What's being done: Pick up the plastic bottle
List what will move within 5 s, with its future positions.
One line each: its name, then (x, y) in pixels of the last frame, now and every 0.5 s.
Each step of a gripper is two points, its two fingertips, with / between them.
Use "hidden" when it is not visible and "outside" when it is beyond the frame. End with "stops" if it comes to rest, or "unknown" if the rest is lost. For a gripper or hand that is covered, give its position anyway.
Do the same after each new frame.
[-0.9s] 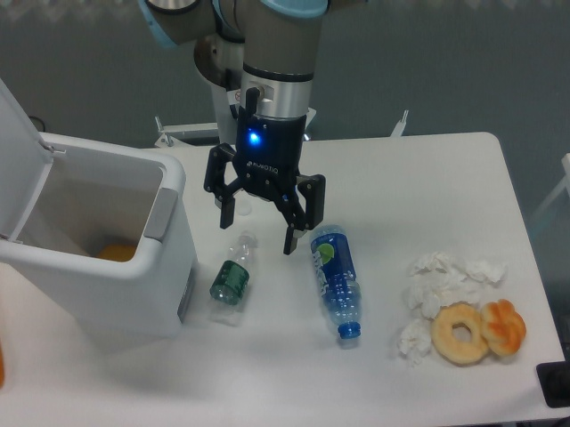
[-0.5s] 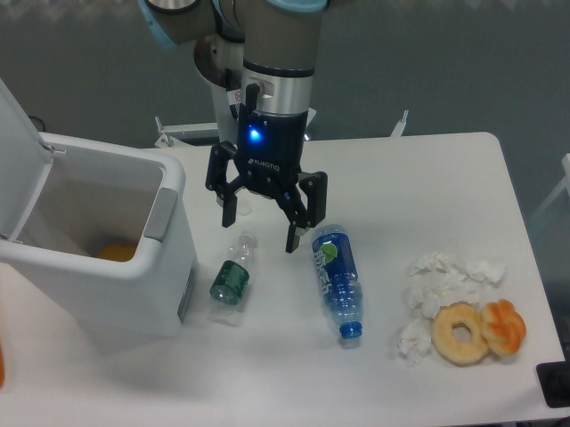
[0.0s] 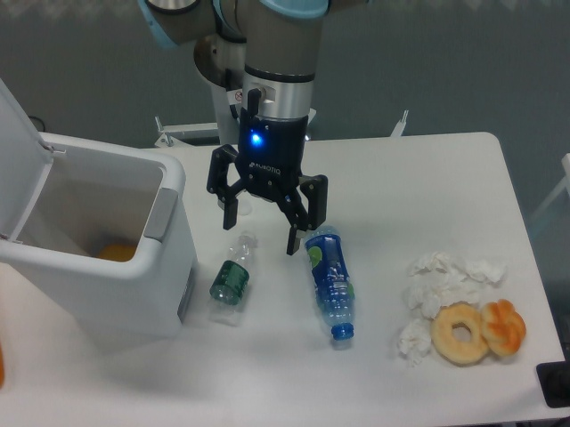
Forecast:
gripper: (290, 249)/(232, 227) (300, 255)/(244, 234) (336, 244)/(282, 233) (346, 255)/(294, 252) (363, 266)/(314, 271) (362, 282)/(313, 286) (361, 288)/(313, 292) (368, 292)/(321, 296) (368, 292)/(322, 295) (365, 293)/(324, 296) (362, 294)/(326, 296)

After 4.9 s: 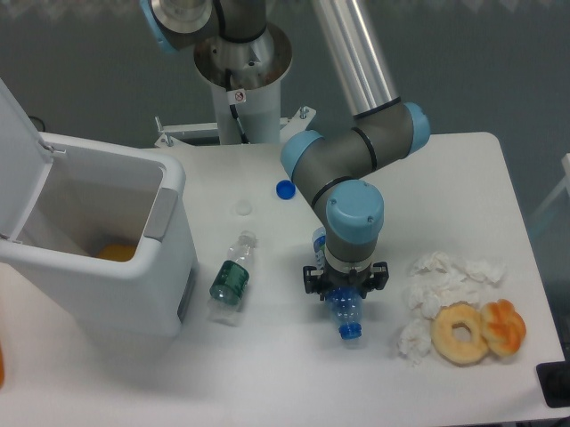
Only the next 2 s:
blue plastic bottle: (338, 282) (344, 284) (348, 293) (318, 293) (289, 290)
gripper: (363, 294)/(326, 296) (367, 296)/(331, 296) (379, 302)/(337, 303) (337, 309)/(293, 295) (303, 308)/(259, 290)

